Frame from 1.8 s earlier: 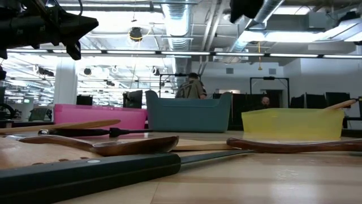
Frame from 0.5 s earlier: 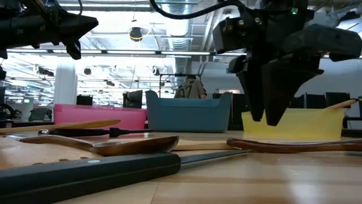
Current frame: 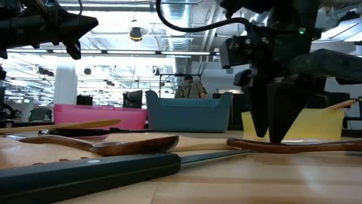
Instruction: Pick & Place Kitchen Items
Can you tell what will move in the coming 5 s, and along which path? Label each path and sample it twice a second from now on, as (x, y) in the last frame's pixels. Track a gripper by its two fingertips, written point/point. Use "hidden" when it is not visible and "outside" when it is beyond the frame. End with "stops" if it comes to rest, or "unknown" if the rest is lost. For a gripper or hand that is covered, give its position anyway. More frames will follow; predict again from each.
light wooden spatula: (218, 145) (218, 145) (218, 145) (209, 111) (200, 71) (204, 83) (215, 133) (217, 139) stops
robot's right gripper: (273, 133)/(259, 128) (275, 147)/(264, 143) (270, 144)/(261, 141) (254, 104)/(249, 104) (237, 47)/(234, 52) (240, 72)/(237, 74) (259, 138)/(254, 135) (261, 133)/(255, 131) (260, 133)/(255, 130) (261, 133)/(255, 130) (254, 132)/(249, 129)

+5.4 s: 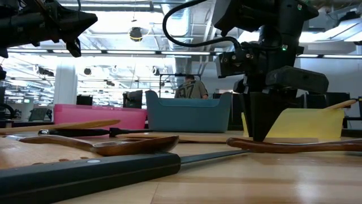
light wooden spatula: (215, 138) (215, 138) (214, 138) (214, 138) (218, 139) (223, 139) (224, 139) (224, 139) (224, 139) (224, 138) (228, 120)
robot's right gripper: (256, 133)/(251, 131) (255, 133)/(251, 131) (255, 134)/(248, 131) (253, 133)/(249, 132) (253, 130)/(252, 130) (243, 81)/(243, 81) (249, 81)/(248, 83) (260, 122)/(253, 120) (261, 144)/(254, 141) (259, 143)/(257, 142) (257, 115)/(255, 114)

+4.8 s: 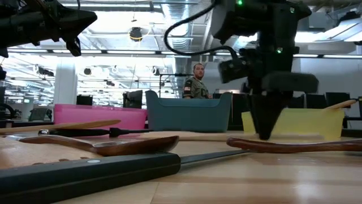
light wooden spatula: (227, 137) (229, 95) hidden hidden hidden hidden hidden hidden (270, 2) (248, 8) (247, 7)
robot's right gripper: (260, 131)/(257, 130) (253, 92)/(251, 93) (228, 20)/(227, 25) outside outside outside outside outside outside (242, 4)/(242, 7) outside

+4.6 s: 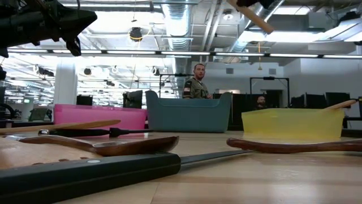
light wooden spatula: (243, 9) (248, 7) (252, 5) hidden hidden hidden (219, 8) (217, 21) (247, 40) (277, 58) (294, 73)
robot's right gripper: (240, 4)/(239, 8) outside outside outside outside outside outside/(220, 5) (219, 37)/(220, 41) (241, 40)/(244, 43) (273, 61)/(277, 62) (305, 77)/(309, 76)

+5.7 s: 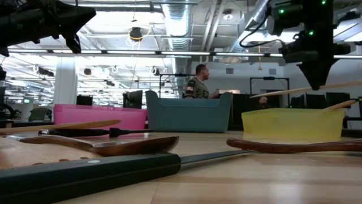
light wooden spatula: (307, 89) (305, 90) (303, 91) (304, 93) (307, 98) (306, 101) (303, 102) (303, 102) (303, 102) (304, 103) (308, 104)
robot's right gripper: (315, 89)/(318, 88) (308, 91)/(312, 90) (311, 91)/(315, 90) (311, 91)/(315, 90) (317, 100)/(321, 99) (316, 101)/(320, 100) (310, 101)/(314, 101) (311, 102)/(315, 101) (310, 102)/(313, 101) (311, 102)/(315, 102) (317, 102)/(321, 102)

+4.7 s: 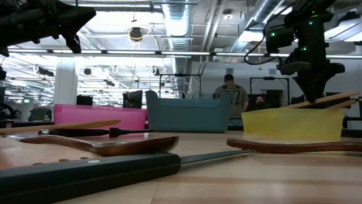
light wooden spatula: (305, 104) (310, 104) (311, 104) (310, 104) (305, 111) (305, 111) (305, 111) (305, 111) (305, 111) hidden hidden
robot's right gripper: (312, 103)/(316, 102) (318, 102)/(322, 102) (318, 102)/(322, 102) (317, 102)/(321, 102) (306, 103)/(315, 101) (276, 74)/(284, 76) (255, 14)/(258, 27) outside/(294, 2) outside/(330, 92) (344, 127)/(316, 124) (343, 147)/(320, 141)

